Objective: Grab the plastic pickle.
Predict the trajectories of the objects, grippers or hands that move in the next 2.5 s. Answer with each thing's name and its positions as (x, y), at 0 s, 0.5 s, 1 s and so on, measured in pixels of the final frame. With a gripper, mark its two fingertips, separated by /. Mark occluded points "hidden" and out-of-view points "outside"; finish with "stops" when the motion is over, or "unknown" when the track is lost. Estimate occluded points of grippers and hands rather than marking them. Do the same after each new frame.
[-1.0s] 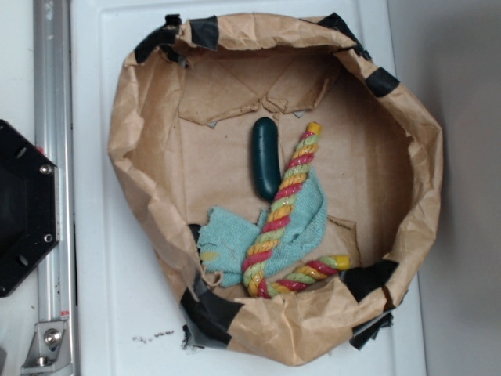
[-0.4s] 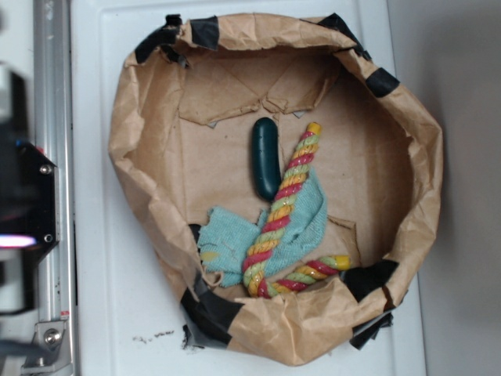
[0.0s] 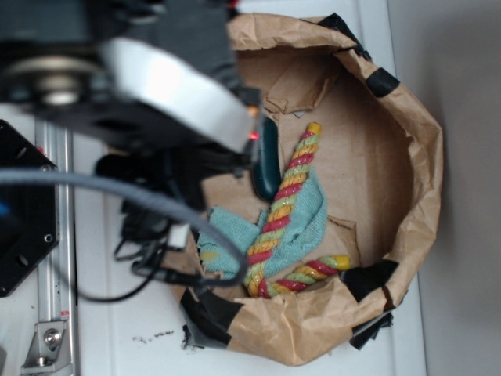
dark green plastic pickle: (265, 159) hidden (266, 158) (267, 156) (272, 153) (315, 117)
black robot gripper: (141, 141)/(219, 133) (224, 138)/(296, 131) (235, 147)/(300, 141) (240, 159)/(291, 153) (255, 156)/(288, 151) (297, 120)/(331, 114)

